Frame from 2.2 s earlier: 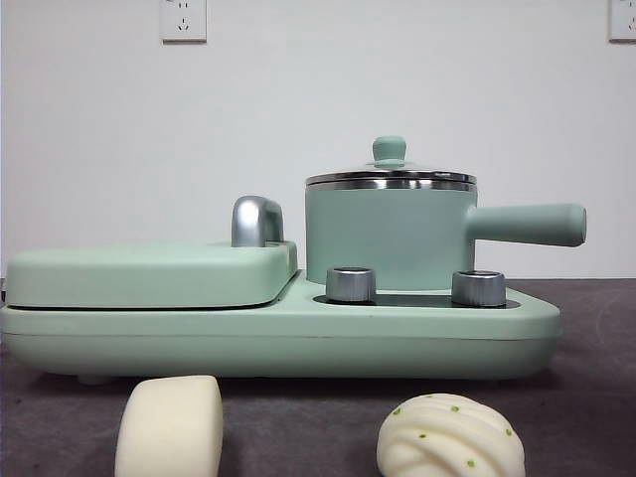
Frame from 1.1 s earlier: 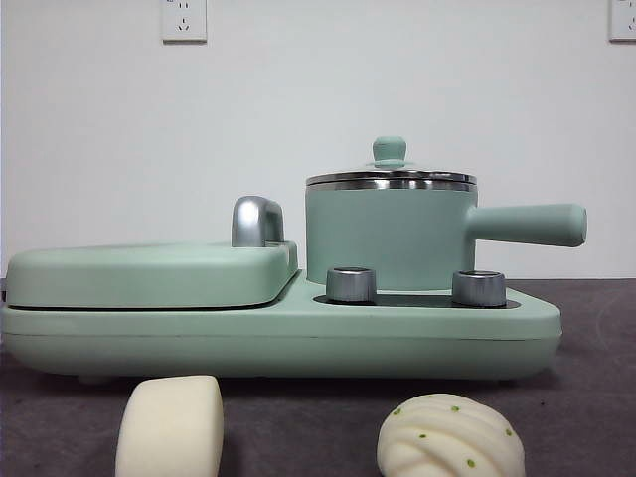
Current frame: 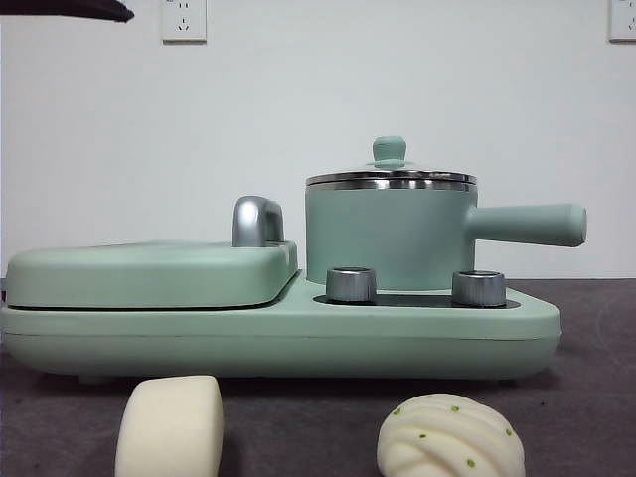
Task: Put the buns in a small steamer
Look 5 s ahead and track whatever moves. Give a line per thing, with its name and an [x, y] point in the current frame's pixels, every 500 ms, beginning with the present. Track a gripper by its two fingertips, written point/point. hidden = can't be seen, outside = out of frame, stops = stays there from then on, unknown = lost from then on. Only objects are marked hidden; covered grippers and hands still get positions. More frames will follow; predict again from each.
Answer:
glass pot lid with green knob: [391, 168] [391, 168] [391, 168] [391, 168] [391, 168] [391, 168] [389, 158] [335, 93] [242, 93] [191, 101] [189, 101]
left gripper: [126, 20]/[134, 14] [188, 51]/[215, 10] [262, 84]/[309, 32] [333, 130]/[389, 97] [365, 156]/[416, 137] [370, 162]/[409, 155] [372, 144]/[406, 138] [320, 70]/[354, 66] [230, 70]/[261, 71] [181, 80]/[211, 81] [179, 80]/[209, 81]
right gripper: outside outside outside outside outside outside outside outside [325, 89]/[429, 186] [84, 330]/[278, 357] [96, 415]/[254, 411]

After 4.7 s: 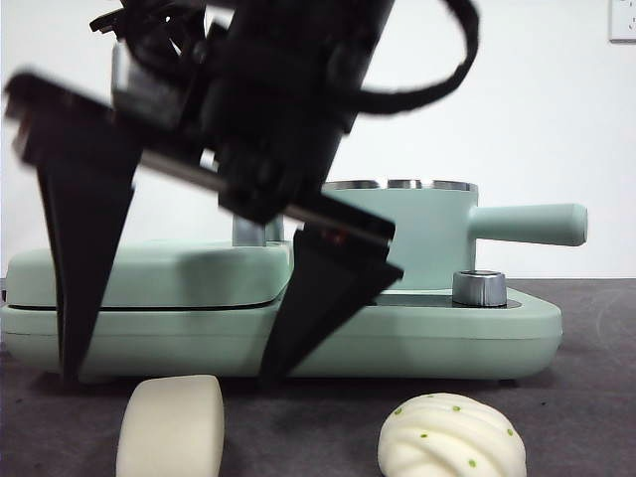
glass pot lid with green knob: [189, 101] [189, 101] [189, 101] [184, 101] [176, 102] stops
plain white rectangular bun: [170, 433] [174, 433] [193, 412] [253, 241] [323, 123] [365, 158] hidden hidden hidden hidden hidden
left gripper: [179, 80]/[209, 81] [179, 80]/[209, 81] [179, 80]/[209, 81] [174, 80]/[204, 82] [166, 82]/[196, 84] stops
right gripper: [70, 385]/[266, 388] [108, 429]/[248, 422] [147, 415]/[248, 402] [216, 239]/[292, 229] [298, 122]/[349, 118] [344, 156]/[383, 156] [354, 195]/[393, 197] [347, 211]/[399, 216] [328, 197]/[402, 205] [339, 137]/[413, 150] [377, 35]/[452, 54]

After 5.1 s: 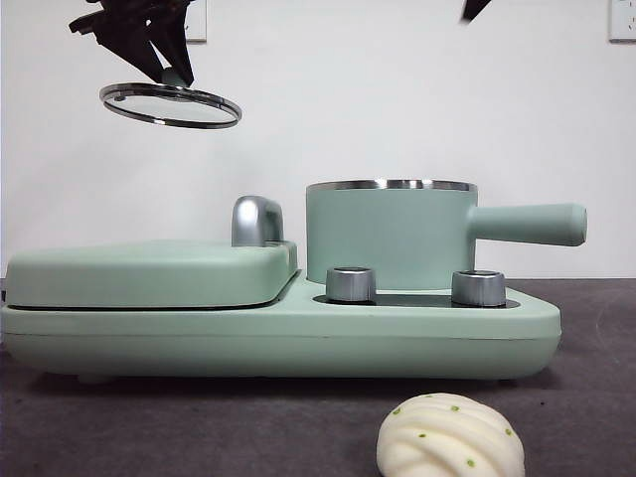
glass pot lid with green knob: [171, 102] [178, 101] [189, 100] stops
swirled bun with green flecks: [451, 445] [451, 445] [451, 445] [451, 445] [451, 445] [447, 447] [424, 387] [392, 152] [407, 77] [424, 147] hidden
left gripper: [161, 82]/[191, 84] [167, 81]/[197, 83] [179, 81]/[209, 83] stops
right gripper: [390, 0]/[465, 21] outside [429, 137]/[553, 184] [392, 371]/[522, 343] [385, 452]/[494, 415] [414, 449]/[474, 425] [402, 365]/[448, 351] [373, 135]/[415, 128] [395, 62]/[425, 58] [413, 138]/[436, 133] [411, 191]/[431, 189]

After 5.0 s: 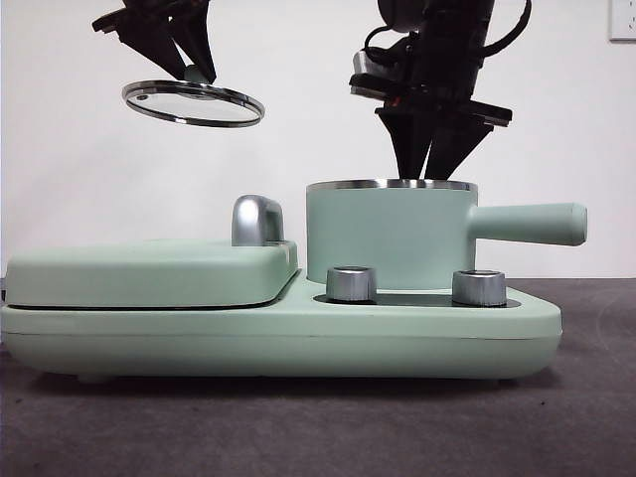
glass pot lid with green knob: [194, 100] [194, 100] [194, 100] [198, 100] [219, 97] [263, 91] [326, 81] [375, 101] [384, 138] [392, 166] [393, 169]
left gripper: [183, 80]/[214, 81] [183, 80]/[214, 81] [183, 79]/[214, 81] [187, 79]/[217, 81] [208, 76]/[238, 78] [250, 66]/[281, 68] [311, 50]/[345, 51] [357, 74]/[394, 71] [366, 119]/[400, 114] [375, 157]/[407, 152] [363, 139]/[404, 126]
right gripper: [410, 193]/[430, 191] [398, 197]/[438, 197] [390, 189]/[445, 192] [421, 103]/[480, 109] outside outside outside outside outside outside outside

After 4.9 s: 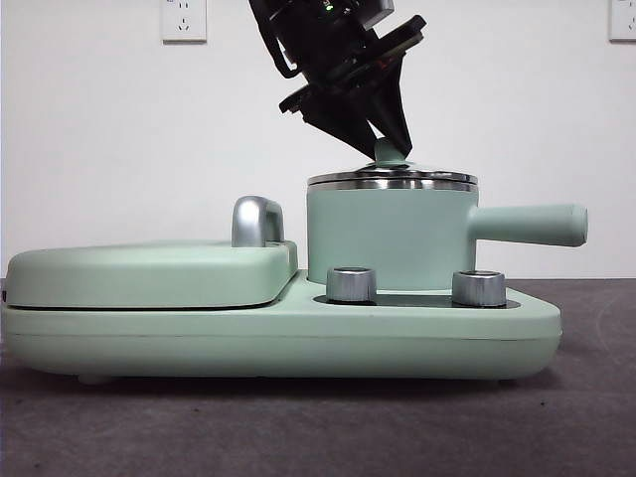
left gripper: [376, 160]/[408, 155] [316, 61]/[389, 14] outside outside outside outside outside outside outside outside outside

